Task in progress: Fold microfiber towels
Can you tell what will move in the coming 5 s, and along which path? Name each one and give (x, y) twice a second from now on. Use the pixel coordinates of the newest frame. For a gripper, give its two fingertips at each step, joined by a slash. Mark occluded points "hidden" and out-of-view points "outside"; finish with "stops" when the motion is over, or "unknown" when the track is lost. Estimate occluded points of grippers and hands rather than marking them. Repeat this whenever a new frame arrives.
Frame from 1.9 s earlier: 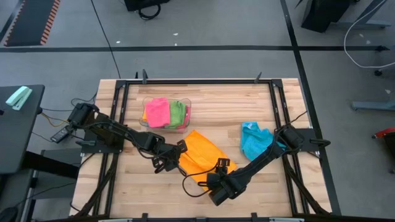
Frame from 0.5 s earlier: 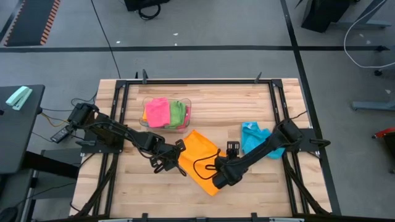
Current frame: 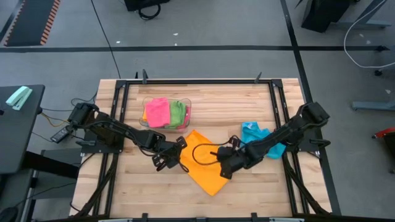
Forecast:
robot's right gripper: (220, 160)/(221, 155) (218, 160)/(220, 155) (218, 162)/(220, 159) (222, 159)/(223, 158) (223, 157)/(224, 156) (229, 159)/(232, 153) (208, 150)/(210, 144) (197, 143)/(199, 137) (194, 139)/(197, 134) (192, 136)/(194, 131) (191, 138)/(193, 133)

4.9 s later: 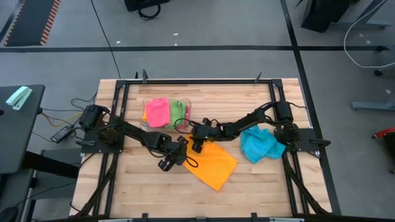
robot's right gripper: (190, 138)/(193, 133) (190, 138)/(191, 136) (197, 136)/(198, 132) (198, 141)/(200, 135) (207, 145)/(209, 141) (207, 148)/(209, 143) (201, 149)/(203, 144) (196, 139)/(198, 135) (196, 139)/(197, 138) (197, 134)/(198, 133) (199, 131)/(200, 129)

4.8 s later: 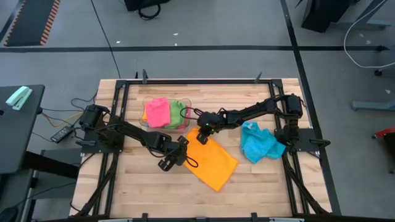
robot's left gripper: (182, 156)/(181, 158) (182, 156)/(181, 158) (181, 157)/(180, 158) (186, 160)/(185, 162) (191, 161)/(191, 163) (195, 162)/(195, 164) stops
robot's right gripper: (199, 131)/(200, 130) (202, 132)/(204, 129) (206, 136)/(207, 129) (216, 170)/(213, 161) (231, 174)/(227, 167) (231, 178)/(227, 171) (229, 180)/(225, 173) (229, 179)/(224, 172) (231, 176)/(226, 171) (231, 176)/(226, 171) (229, 177)/(227, 174)

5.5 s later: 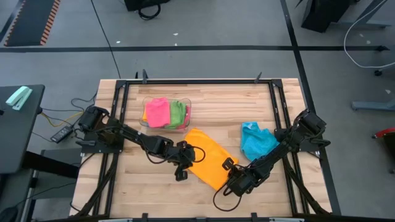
orange microfiber towel: (207, 160) (207, 160) (207, 160) (207, 160) (208, 160) (210, 162) (223, 175) (225, 176) (223, 173) stops
robot's left gripper: (193, 165)/(193, 167) (192, 170)/(192, 171) (192, 170)/(192, 170) (192, 170)/(192, 170) (193, 170)/(193, 170) (193, 170)/(193, 171) (195, 172)/(195, 173) stops
robot's right gripper: (229, 177)/(228, 175) (233, 180)/(232, 179) (229, 180)/(226, 177) (229, 177)/(225, 172) (225, 173)/(223, 170) (228, 175)/(227, 175) (244, 193)/(244, 193) (241, 191)/(241, 191) (232, 181)/(232, 181) (227, 178)/(227, 178) (224, 177)/(223, 176)

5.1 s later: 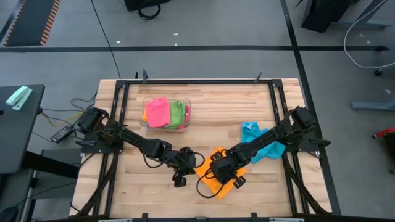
robot's right gripper: (224, 177)/(222, 175) (224, 175)/(220, 170) (219, 177)/(215, 171) (216, 176)/(211, 169) (217, 174)/(213, 166) (220, 172)/(216, 165) (220, 171)/(218, 167) (219, 168)/(219, 167) (219, 169)/(218, 167) (214, 163)/(213, 161) (211, 161)/(210, 160)

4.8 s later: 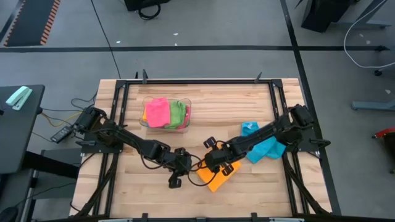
robot's left gripper: (188, 174)/(188, 175) (188, 174)/(188, 174) (188, 174)/(188, 174) (196, 167)/(196, 169) (196, 168)/(193, 171) (199, 172)/(194, 175) (207, 175)/(204, 179) (201, 165)/(199, 167) (199, 162)/(198, 164) stops
robot's right gripper: (211, 159)/(211, 157) (211, 160)/(210, 159) (213, 161)/(209, 155) (214, 165)/(211, 157) (217, 179)/(216, 170) (214, 177)/(217, 168) (213, 169)/(218, 161) (208, 161)/(212, 154) (210, 160)/(215, 154) (224, 153)/(229, 147) (222, 162)/(226, 155)

